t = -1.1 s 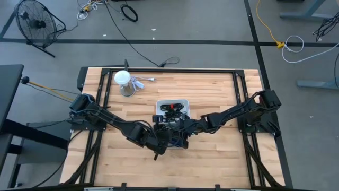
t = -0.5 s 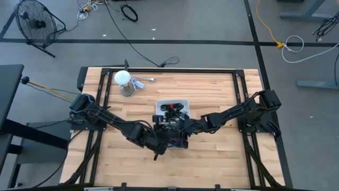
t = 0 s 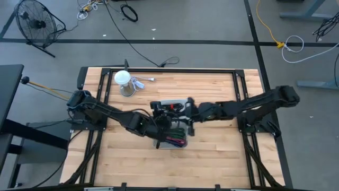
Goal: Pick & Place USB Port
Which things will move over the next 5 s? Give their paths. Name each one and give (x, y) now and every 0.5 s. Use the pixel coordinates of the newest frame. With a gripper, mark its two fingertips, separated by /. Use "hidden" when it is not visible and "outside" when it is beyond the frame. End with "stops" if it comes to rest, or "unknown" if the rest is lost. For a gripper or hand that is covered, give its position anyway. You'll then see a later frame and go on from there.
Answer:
robot's left gripper: (169, 112)/(169, 116) (157, 101)/(158, 105) (139, 101)/(140, 105) (137, 105)/(137, 109) (137, 109)/(138, 113) (137, 109)/(138, 113) (136, 107)/(136, 111) (130, 97)/(131, 100) (129, 92)/(130, 95) stops
robot's right gripper: (174, 120)/(174, 117) (197, 107)/(197, 105) (211, 106)/(212, 104) (212, 108)/(212, 106) (210, 110)/(211, 108) (210, 110)/(211, 108) (213, 108)/(213, 106) (219, 98)/(219, 96) (218, 95)/(219, 93) (215, 101)/(216, 99) (213, 114)/(213, 112)

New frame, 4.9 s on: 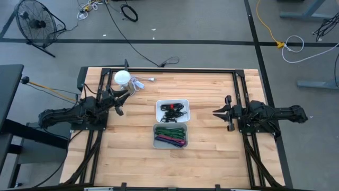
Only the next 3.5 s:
robot's left gripper: (128, 91)/(130, 94) (128, 91)/(130, 94) (133, 111)/(133, 115) stops

